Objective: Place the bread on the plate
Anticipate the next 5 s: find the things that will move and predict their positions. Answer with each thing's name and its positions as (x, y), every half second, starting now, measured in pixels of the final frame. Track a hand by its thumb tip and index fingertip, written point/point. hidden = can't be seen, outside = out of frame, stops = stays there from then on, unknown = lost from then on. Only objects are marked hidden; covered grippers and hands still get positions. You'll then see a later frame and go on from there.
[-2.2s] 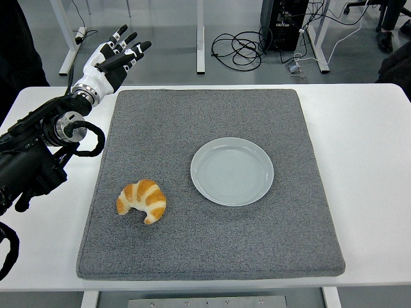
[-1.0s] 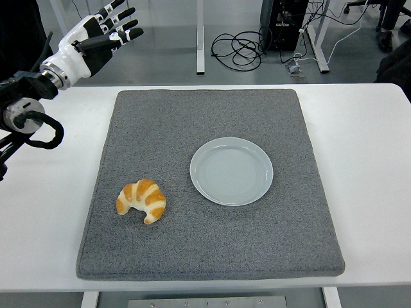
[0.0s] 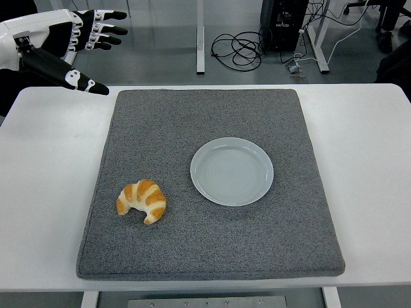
croissant: (142, 200) (142, 200) (142, 200) (142, 200) (142, 200) (142, 200) (142, 200) (142, 200) (143, 197) (145, 178) (146, 79)
white and black robot hand: (108, 92)/(127, 15) (109, 148)/(149, 80) (119, 215)/(164, 163) (131, 216)/(177, 169) (132, 218)/(174, 171) (135, 215)/(174, 168) (139, 214)/(176, 167) (146, 214)/(177, 171) (147, 210)/(173, 182) (147, 189)/(170, 171) (152, 95)/(176, 74)

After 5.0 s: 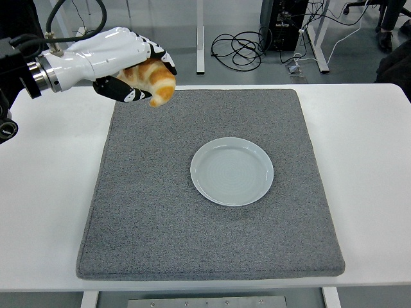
croissant: (146, 79) (148, 72) (207, 94) (264, 115) (259, 134) (242, 168) (237, 171) (234, 164) stops
white and black robot hand: (152, 95)/(176, 74) (153, 88)/(178, 66) (209, 108)/(234, 90) (261, 126)/(287, 112) (257, 144)/(282, 130) (241, 176)/(262, 163) (236, 180)/(256, 166) (231, 169)/(265, 134) (217, 138)/(262, 91) (227, 106)/(262, 45) (206, 77)/(211, 23)

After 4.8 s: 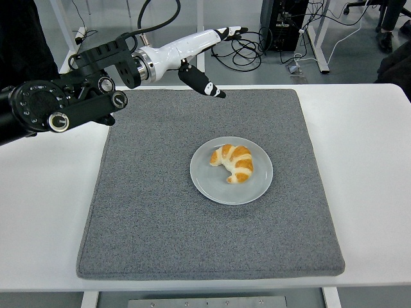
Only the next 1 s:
white and black robot hand: (225, 96)/(248, 30) (176, 47)/(151, 12) (150, 37)/(126, 29)

